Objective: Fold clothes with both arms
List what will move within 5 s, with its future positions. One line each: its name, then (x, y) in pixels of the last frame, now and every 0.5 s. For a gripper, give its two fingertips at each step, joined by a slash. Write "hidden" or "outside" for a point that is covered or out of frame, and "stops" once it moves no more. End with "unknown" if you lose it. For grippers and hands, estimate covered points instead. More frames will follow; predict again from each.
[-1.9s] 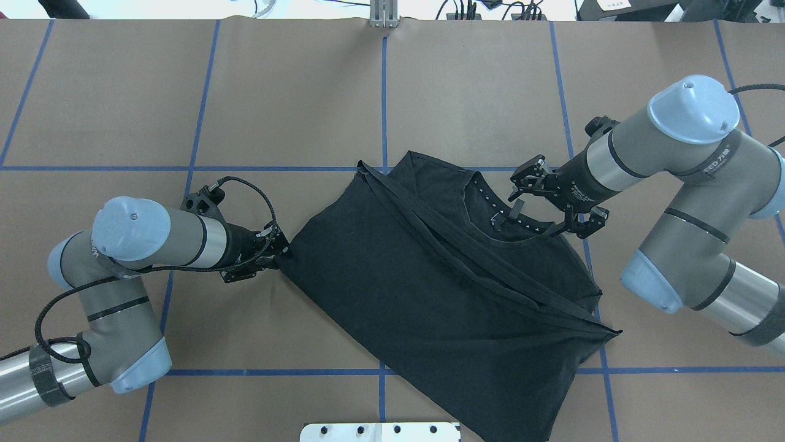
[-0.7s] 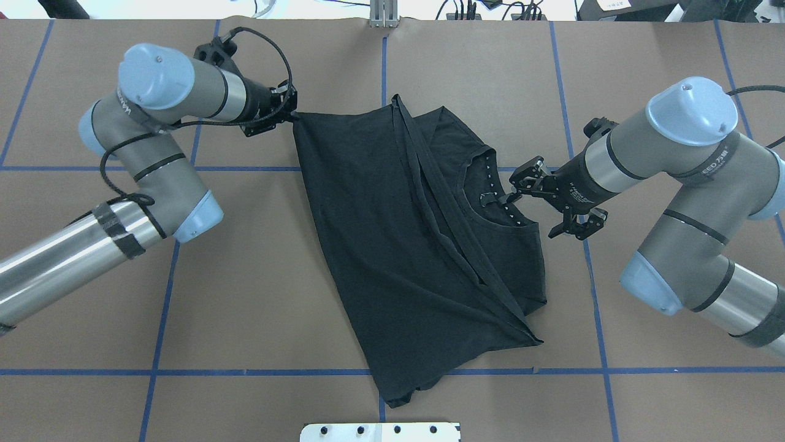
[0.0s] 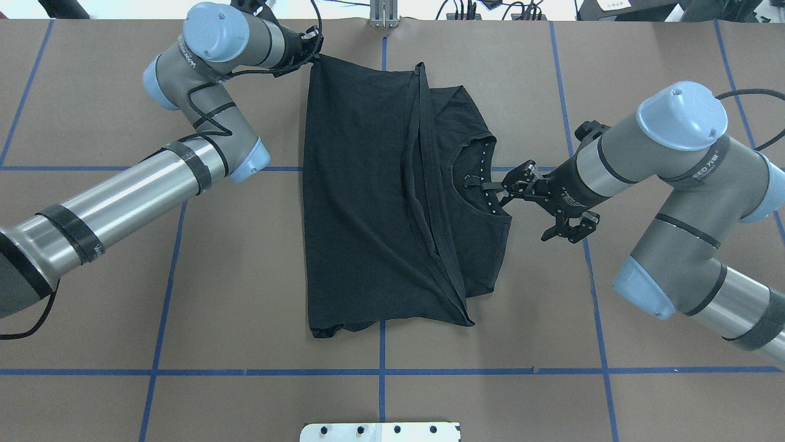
robot's left gripper: (315, 59)/(316, 58) (308, 60)/(317, 55) (269, 85)/(297, 67) (245, 104)/(274, 87) (241, 107)/(270, 89) stops
robot's right gripper: (504, 205)/(543, 235) (476, 195)/(514, 224) (438, 226)/(478, 248) (430, 263)/(466, 265) (443, 277)/(464, 270) (447, 281)/(462, 275) (456, 280)/(456, 280) (454, 281)/(454, 281) (448, 289)/(468, 281) (450, 292)/(465, 285) (453, 292)/(464, 287)

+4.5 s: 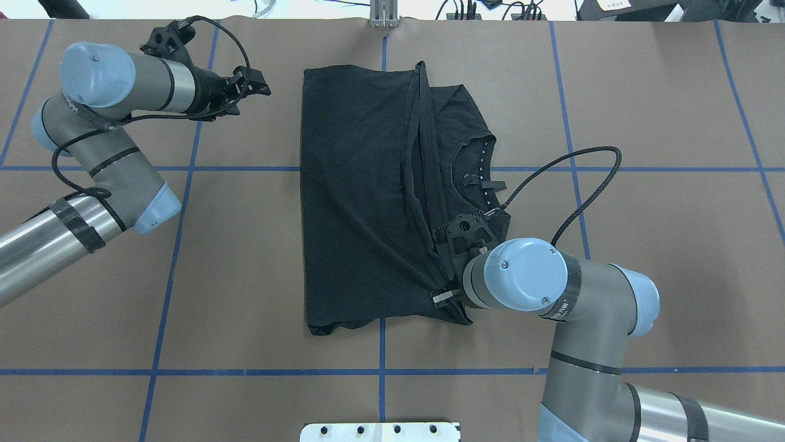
robot's right gripper: (450, 292)/(465, 285) (453, 292)/(464, 287) (455, 293)/(463, 289) (461, 287)/(461, 287) (494, 286)/(494, 286) (503, 294)/(504, 294) (487, 299)/(511, 290) (461, 302)/(500, 284) (470, 293)/(479, 288) stops

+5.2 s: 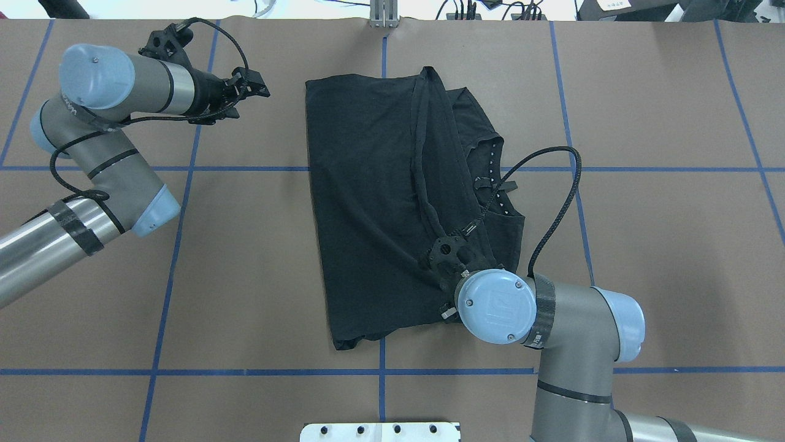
robot's right gripper: (469, 292)/(472, 290) (473, 289)/(473, 289) (469, 289)/(470, 289) (461, 297)/(479, 283) (464, 296)/(478, 286) (472, 290)/(472, 290) (480, 281)/(480, 281) (508, 291)/(508, 291) (511, 300)/(513, 299) (496, 306)/(522, 295) (491, 300)/(517, 304)

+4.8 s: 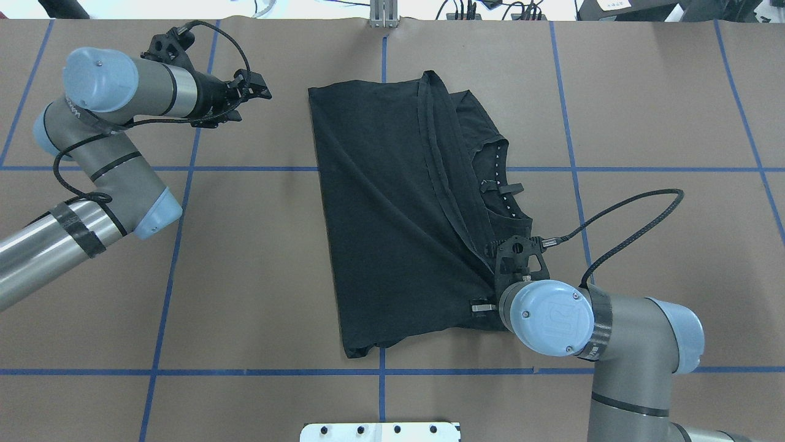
black T-shirt: (415, 215) (415, 215) (415, 215) (415, 215) (415, 215) (415, 215) (415, 216) (416, 217) (418, 219) (420, 223) (423, 228)
robot's left gripper: (240, 116)/(268, 95) (240, 116)/(268, 96) (240, 116)/(269, 96) (241, 117)/(269, 96) (241, 117)/(269, 97) (241, 117)/(269, 97) (241, 117)/(269, 97) (242, 117)/(270, 97) (244, 120)/(271, 96) (273, 185)/(295, 153) (314, 284)/(336, 250)
robot's right gripper: (492, 302)/(519, 300) (497, 300)/(521, 309) (494, 301)/(519, 310) (495, 299)/(524, 311) (498, 296)/(527, 308) (502, 289)/(529, 300) (500, 289)/(526, 300) (508, 292)/(517, 296) (509, 296)/(511, 297) (510, 304)/(512, 305) (515, 309)/(517, 310)

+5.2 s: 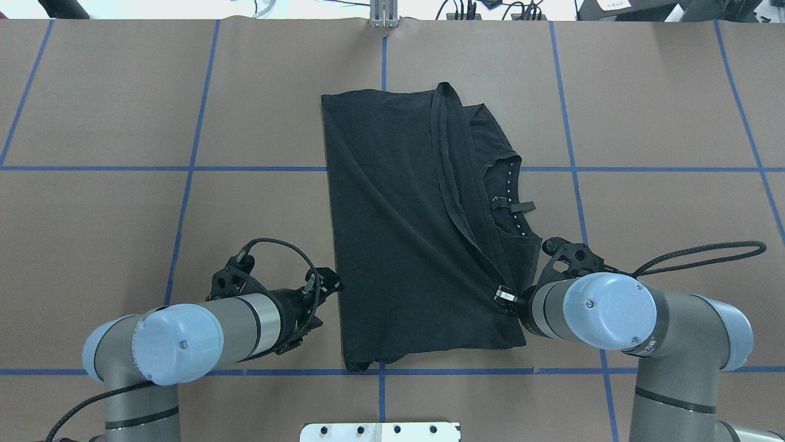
black T-shirt: (424, 230) (424, 230) (424, 230) (424, 230) (424, 230) (424, 230) (424, 230) (424, 233) (426, 258) (426, 240) (426, 222)
robot's left gripper: (321, 318)/(342, 285) (327, 347)/(346, 317) (331, 358)/(350, 329) (337, 361)/(355, 334) (341, 363)/(358, 338) (344, 368)/(359, 345) (353, 356)/(354, 355) (350, 352)/(350, 352) (344, 365)/(345, 364) (339, 306)/(339, 305) (324, 218)/(325, 217)
robot's right gripper: (514, 310)/(516, 311) (514, 312)/(516, 313) (514, 312)/(516, 313) (514, 312)/(516, 313) (514, 312)/(516, 313) (514, 312)/(516, 313) (514, 312)/(516, 313) (513, 314)/(515, 315) (529, 348)/(532, 349) (520, 305)/(523, 306) (500, 224)/(502, 225)

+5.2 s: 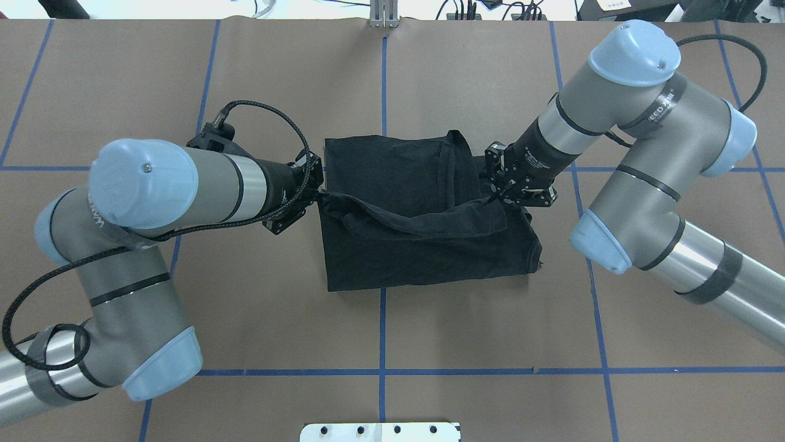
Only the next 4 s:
black T-shirt: (426, 214) (424, 206) (416, 197) (412, 191) stops
robot's left gripper: (324, 194)/(324, 194) (327, 156)/(327, 156) (326, 134)/(327, 133) (299, 107)/(317, 83) (269, 102)/(299, 72) (175, 119)/(215, 111) (16, 115)/(58, 132) outside outside
robot's right gripper: (493, 203)/(495, 205) (484, 176)/(486, 178) (473, 154)/(475, 156) (463, 107)/(489, 126) (487, 86)/(524, 110) (589, 81)/(630, 97) (698, 89)/(743, 93) (777, 107)/outside outside

